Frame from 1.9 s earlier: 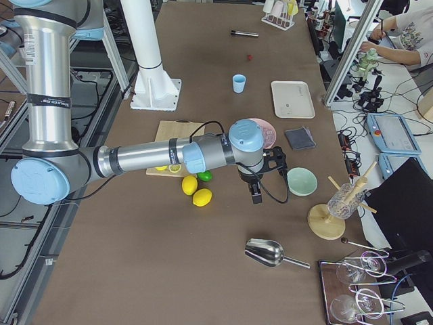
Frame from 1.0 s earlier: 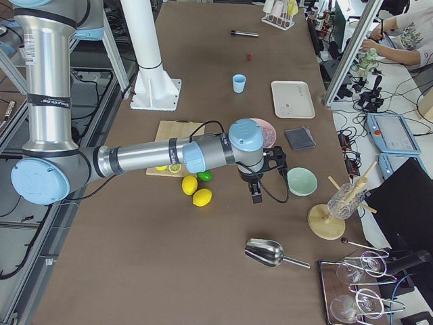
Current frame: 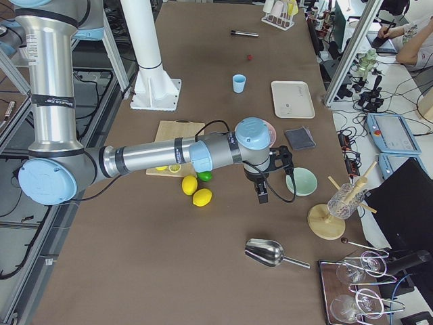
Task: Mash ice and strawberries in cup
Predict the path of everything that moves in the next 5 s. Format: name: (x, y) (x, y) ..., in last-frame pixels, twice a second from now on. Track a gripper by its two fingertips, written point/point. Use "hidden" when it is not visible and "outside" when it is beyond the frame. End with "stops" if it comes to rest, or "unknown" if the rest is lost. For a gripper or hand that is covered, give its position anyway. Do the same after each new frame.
robot's right gripper: (257, 177)/(262, 199) (257, 176)/(263, 198) (261, 159)/(265, 178) (264, 119)/(265, 136) (253, 118)/(252, 133) (246, 124)/(245, 138) (246, 122)/(245, 136) (247, 124)/(246, 136) (248, 129)/(248, 136) (250, 130)/(250, 135) (252, 125)/(252, 130)

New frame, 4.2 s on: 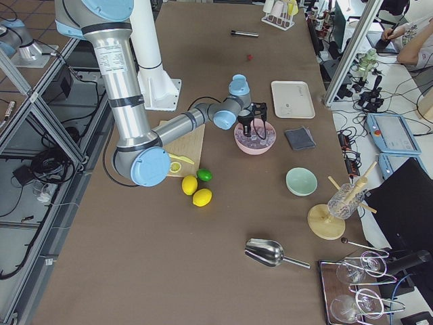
clear ice cube: (248, 135) (249, 133) (247, 118) (242, 97) (238, 75) (238, 74) (239, 74) (240, 74) hidden hidden hidden
robot's right gripper: (249, 131)/(249, 136) (250, 130)/(250, 134) (254, 111)/(254, 115) (249, 78)/(249, 82) (239, 70)/(239, 73) (237, 71)/(238, 74) (238, 70)/(239, 73) (241, 70)/(241, 74) (243, 68)/(243, 76) (246, 72)/(247, 83) (242, 97)/(247, 107)

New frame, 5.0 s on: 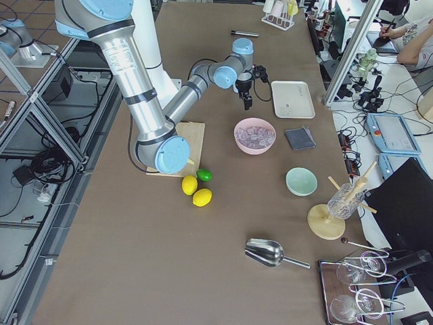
robot's right gripper: (242, 99)/(247, 109) (244, 116)/(249, 128) (260, 123)/(263, 135) (267, 124)/(266, 137) (271, 126)/(270, 138) (273, 130)/(272, 140) (274, 131)/(273, 141) (273, 132)/(272, 142) stops

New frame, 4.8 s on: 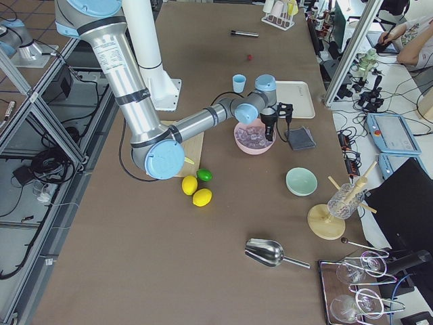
clear ice cube: (269, 139) (268, 132) (267, 124) (266, 116) (253, 94) (239, 72) (237, 71) (239, 74) (240, 76) hidden hidden
robot's right gripper: (271, 133)/(270, 141) (271, 136)/(271, 139) (271, 132)/(271, 136) (267, 112)/(267, 116) (249, 78)/(248, 81) (237, 65)/(236, 68) (242, 67)/(241, 70) (243, 73)/(242, 76) (242, 73)/(240, 77) (248, 70)/(246, 81) (247, 93)/(249, 105)

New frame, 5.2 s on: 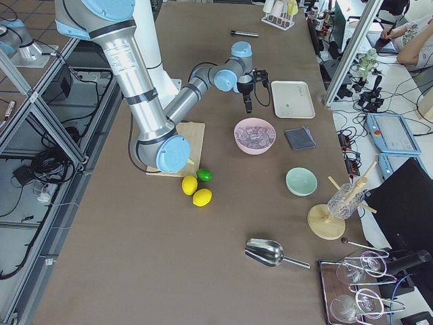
robot's right gripper: (246, 100)/(249, 113) (247, 111)/(250, 124) (246, 117)/(249, 130) (244, 124)/(247, 136) (241, 129)/(243, 141) (240, 130)/(242, 142) (240, 132)/(241, 141) (241, 131)/(242, 140) stops

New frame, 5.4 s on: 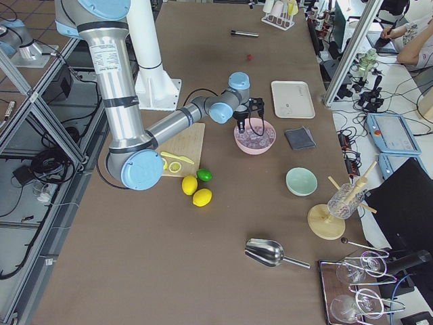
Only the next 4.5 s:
clear ice cube: (242, 132) (242, 111) (242, 91) (242, 70) (241, 70) (240, 69) (243, 72) (244, 74) (243, 76) (241, 77)
robot's left gripper: (255, 4)/(251, 9) (256, 8)/(252, 12) (259, 26)/(254, 31) (258, 42)/(254, 49) (257, 49)/(254, 56) (256, 53)/(252, 60) stops
robot's right gripper: (241, 129)/(241, 133) (254, 113)/(254, 118) (253, 86)/(253, 90) (244, 68)/(243, 72) (240, 63)/(239, 67) (243, 68)/(242, 70) (245, 70)/(244, 73) (246, 72)/(245, 75) (243, 73)/(242, 76) (242, 76)/(241, 78)

